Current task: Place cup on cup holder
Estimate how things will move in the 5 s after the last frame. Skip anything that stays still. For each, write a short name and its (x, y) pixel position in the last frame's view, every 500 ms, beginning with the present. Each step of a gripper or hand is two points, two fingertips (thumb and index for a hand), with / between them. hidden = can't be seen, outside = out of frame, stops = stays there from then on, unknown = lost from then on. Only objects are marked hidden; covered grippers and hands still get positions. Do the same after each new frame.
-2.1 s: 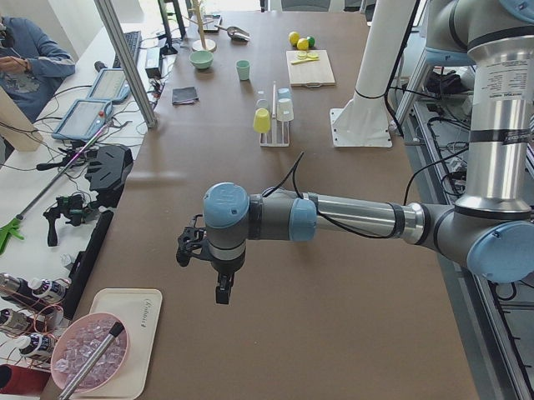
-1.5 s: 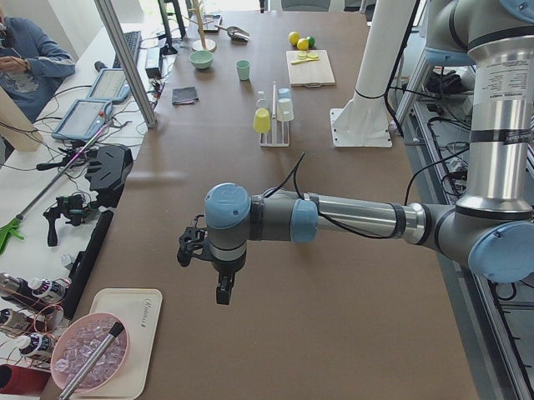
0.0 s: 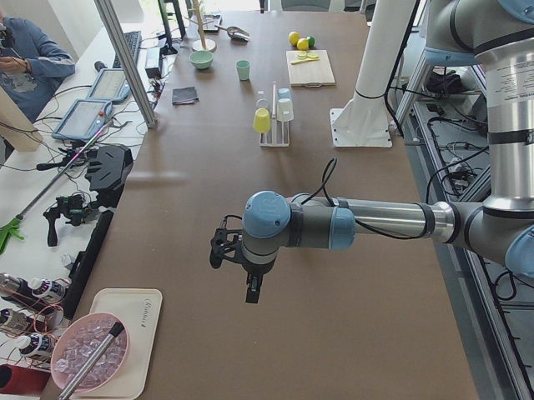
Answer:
robot's left gripper: (251, 296)/(256, 263) (250, 291)/(255, 259) (248, 290)/(253, 258) (245, 284)/(251, 252) (244, 286)/(250, 254) (226, 269)/(235, 240) (202, 238)/(214, 215) (210, 217)/(220, 197) (228, 201)/(239, 185) (243, 201)/(255, 186) (246, 206)/(260, 192)
robot's right gripper: (261, 13)/(261, 5) (261, 13)/(262, 6) (256, 15)/(256, 7) (249, 27)/(248, 19) (245, 43)/(245, 36) (232, 52)/(232, 44) (220, 60)/(222, 52) (221, 67)/(220, 58) (225, 67)/(222, 58) (232, 74)/(229, 66) (235, 74)/(231, 65)

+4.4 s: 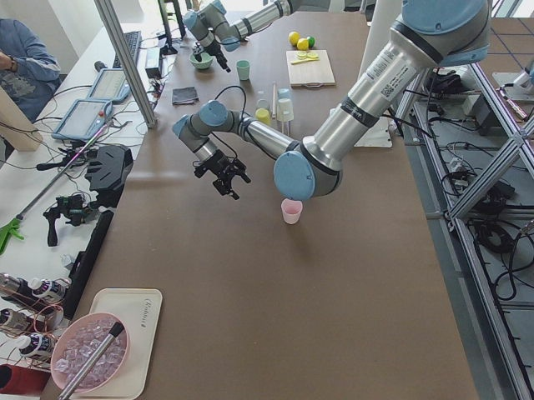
green cup: (243, 70) (243, 70) (243, 70) (243, 70) (243, 70) (243, 70) (243, 70) (242, 69) (241, 67) (237, 62) (234, 55)
seated person's right hand, as seen in image: (2, 54)/(0, 62) (2, 54)/(0, 63) (2, 55)/(0, 63) (2, 55)/(0, 63) (2, 55)/(0, 63) (2, 55)/(0, 63) (3, 55)/(0, 63) (3, 55)/(0, 63) (3, 55)/(0, 63) (6, 61)/(3, 70) (11, 68)/(8, 79)
robot's left gripper: (241, 199)/(253, 184) (246, 205)/(260, 191) (246, 207)/(260, 193) (251, 207)/(263, 192) (263, 208)/(273, 192) (269, 210)/(280, 194) (273, 211)/(286, 197) (277, 213)/(290, 198) (280, 216)/(293, 201) (281, 218)/(294, 204) (283, 221)/(296, 206)
robot's right gripper: (230, 73)/(227, 64) (235, 74)/(231, 66) (237, 73)/(232, 65) (237, 74)/(233, 66) (239, 76)/(236, 67) (241, 76)/(238, 68) (244, 78)/(240, 70) (245, 78)/(241, 70) (243, 76)/(241, 70) (234, 70)/(231, 65) (231, 64)/(227, 59)

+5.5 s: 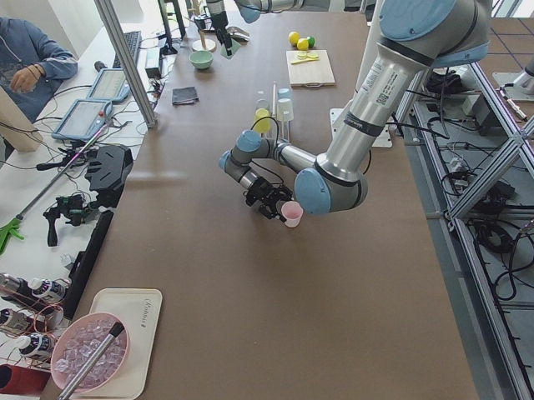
pink cup: (291, 213) (277, 204) (263, 195) (257, 182) (255, 161) (254, 135) (263, 113) (278, 100) (285, 95) (287, 97) (288, 98)
green cup: (230, 49) (229, 48) (228, 48) (231, 52) (241, 62) (248, 72) (246, 79) (250, 85) (254, 87) (257, 87) (260, 87)
seated person's right hand, as seen in image: (16, 74)/(12, 87) (13, 65)/(7, 75) (10, 56)/(2, 63) stops
robot's left gripper: (287, 221)/(297, 209) (284, 220)/(293, 208) (261, 208)/(270, 196) (247, 188)/(258, 178) (247, 166)/(259, 156) (246, 144)/(259, 136) (258, 119)/(270, 111) (276, 105)/(287, 96) (292, 104)/(301, 94) (290, 108)/(298, 98) (285, 107)/(293, 97)
robot's right gripper: (228, 52)/(223, 48) (229, 47)/(222, 44) (225, 47)/(216, 44) (229, 54)/(221, 51) (240, 63)/(231, 62) (248, 70)/(238, 71) (244, 80)/(234, 78) (250, 86)/(239, 85) (255, 89)/(244, 88) (258, 87)/(247, 86) (260, 86)/(249, 85)

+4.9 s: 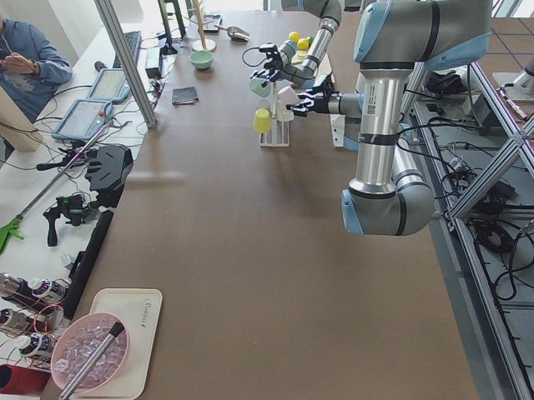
pink cup: (289, 98) (286, 99) (284, 99) (282, 100) (282, 101) (284, 110) (286, 118) stops
green cup: (260, 87) (261, 91) (262, 95) stops
robot's left gripper: (286, 107)/(293, 98) (283, 106)/(290, 97) (280, 107)/(287, 98) (279, 109)/(286, 99) (279, 110)/(286, 101) (280, 110)/(287, 101) (279, 111)/(289, 98) (262, 100)/(273, 86) (222, 117)/(236, 105) (200, 175)/(207, 155) (210, 231)/(209, 206)
robot's right gripper: (260, 86)/(249, 86) (260, 85)/(248, 85) (258, 78)/(243, 78) (251, 71)/(236, 70) (229, 58)/(216, 54) (215, 46)/(208, 37) (220, 38)/(216, 28) (233, 24)/(232, 13) (243, 24)/(249, 16) (252, 20)/(257, 12) (259, 7)/(263, 1)

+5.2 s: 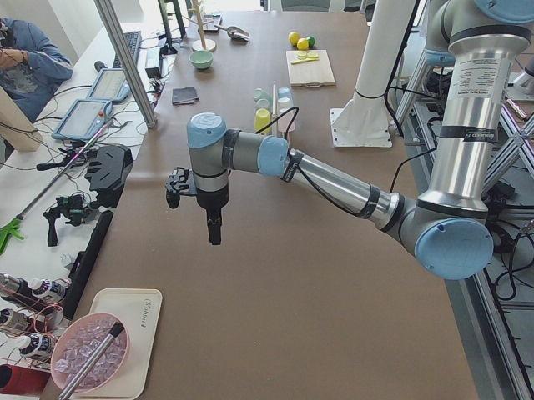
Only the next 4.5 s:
robot's left gripper: (216, 243)/(215, 218) (230, 256)/(230, 229) (245, 275)/(244, 246) (248, 275)/(246, 246) (248, 276)/(246, 246) (246, 273)/(245, 244) (249, 275)/(247, 246) (251, 277)/(248, 248) (251, 282)/(248, 253) (249, 288)/(246, 258)

